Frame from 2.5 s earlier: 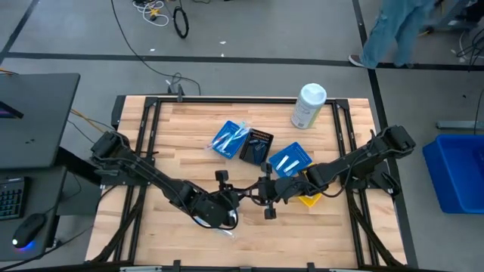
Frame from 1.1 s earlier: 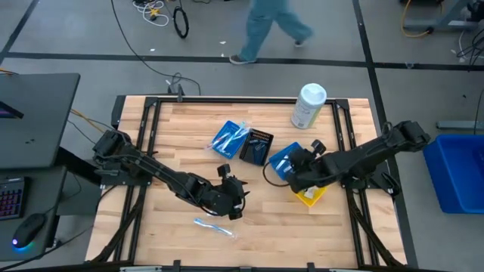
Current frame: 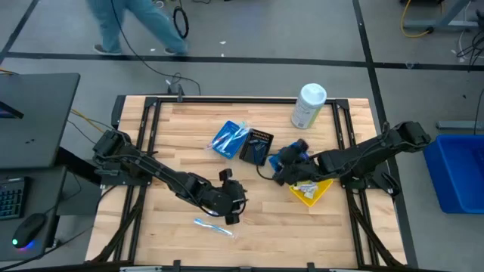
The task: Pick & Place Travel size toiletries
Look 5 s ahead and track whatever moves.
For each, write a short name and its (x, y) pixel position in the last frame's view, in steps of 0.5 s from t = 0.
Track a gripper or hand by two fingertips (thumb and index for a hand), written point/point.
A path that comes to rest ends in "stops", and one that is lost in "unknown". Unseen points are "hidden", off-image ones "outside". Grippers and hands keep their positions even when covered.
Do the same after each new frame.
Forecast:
small white toothpaste tube: hidden hidden (219, 215) (226, 211) (240, 196) (244, 186) (244, 184) (252, 186) (288, 184) (302, 184) (302, 185)
robot's left gripper: (247, 191)/(248, 198) (227, 209)/(228, 217) (214, 211)/(214, 218) (215, 210)/(215, 214) (234, 196)/(235, 201) (238, 185)/(239, 190) stops
robot's right gripper: (273, 159)/(280, 150) (258, 190)/(258, 179) (261, 191)/(261, 180) (260, 191)/(260, 180) (253, 199)/(252, 189) (249, 190)/(251, 183) (249, 183)/(250, 182) (253, 182)/(253, 182) (291, 177)/(291, 177) (316, 177)/(316, 177) (309, 182)/(310, 179)

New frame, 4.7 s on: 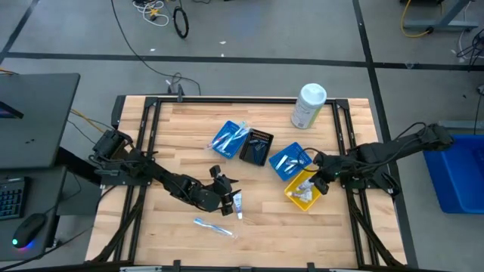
wrapped blue toothbrush: (215, 227) (215, 227) (215, 227) (215, 227) (215, 227) (214, 227) (215, 223) (219, 215) (224, 179) (231, 139) (230, 136)
robot's left gripper: (238, 181)/(241, 190) (238, 181)/(241, 190) (239, 187)/(241, 196) (237, 207)/(236, 216) (221, 231)/(219, 240) (214, 224)/(212, 232) (211, 220)/(210, 228) (215, 219)/(215, 220) (224, 177)/(225, 177) (228, 137)/(229, 138) (226, 136)/(230, 138)
robot's right gripper: (310, 180)/(310, 180) (307, 181)/(308, 177) (289, 181)/(287, 176) (272, 190)/(271, 182) (266, 201)/(264, 192) (264, 198)/(263, 191) (265, 201)/(264, 194) stops

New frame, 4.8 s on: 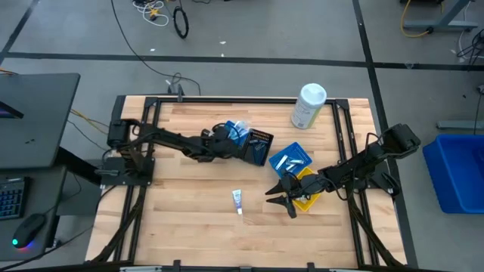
robot's left gripper: (228, 136)/(231, 137) (225, 133)/(230, 136) (230, 131)/(235, 135) (223, 139)/(225, 141) (219, 145)/(219, 145) (224, 147)/(224, 147) (226, 171)/(227, 171) (236, 205)/(236, 205) (234, 205)/(233, 206) (220, 191)/(220, 192) (217, 185)/(217, 186)
robot's right gripper: (266, 201)/(265, 195) (267, 201)/(266, 195) (267, 201)/(266, 195) (267, 201)/(266, 195) (267, 201)/(266, 195) (267, 201)/(266, 195) (265, 202)/(264, 194) (253, 210)/(253, 200) (247, 214)/(248, 205) (236, 208)/(240, 197) (238, 206)/(243, 194)

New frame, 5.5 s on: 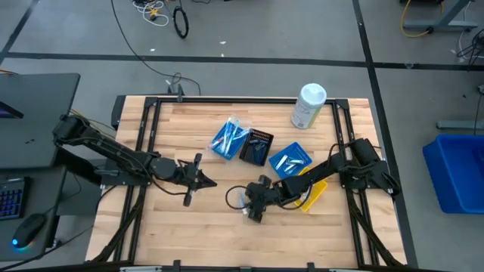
small white toothpaste tube: (245, 202) (237, 202) (237, 202) (237, 202) (235, 199) (235, 197) (242, 194) (288, 191) (302, 191) stops
robot's left gripper: (217, 185)/(217, 185) (217, 185)/(217, 185) (217, 185)/(217, 185) (217, 182)/(217, 183) (217, 182)/(217, 183) (217, 182)/(217, 183) (217, 182)/(217, 183) (218, 182)/(218, 182) (218, 178)/(218, 178) (219, 174)/(219, 175) (193, 157)/(193, 157)
robot's right gripper: (245, 204)/(248, 196) (238, 200)/(242, 189) (240, 221)/(236, 206) (242, 218)/(234, 205) (238, 211)/(232, 202) (233, 203)/(232, 199) (237, 196)/(237, 192) (289, 188)/(289, 185) (305, 190)/(305, 186) (299, 193)/(299, 186) (300, 175)/(299, 170)

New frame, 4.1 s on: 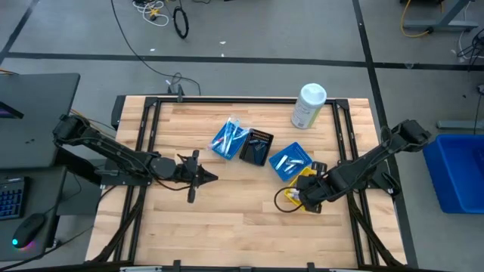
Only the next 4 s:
human hand: outside outside outside outside outside (2, 221)/(11, 223) (3, 224)/(17, 221) (7, 227)/(26, 220) (9, 227)/(28, 220)
robot's left gripper: (218, 178)/(218, 179) (218, 174)/(218, 175) (188, 152)/(188, 152) (182, 154)/(182, 155) (184, 159)/(184, 159) (188, 161)/(188, 162) stops
robot's right gripper: (306, 190)/(307, 185) (297, 191)/(297, 185) (303, 174)/(301, 169) (316, 163)/(316, 160) (318, 166)/(317, 163) (308, 173)/(307, 170) stops

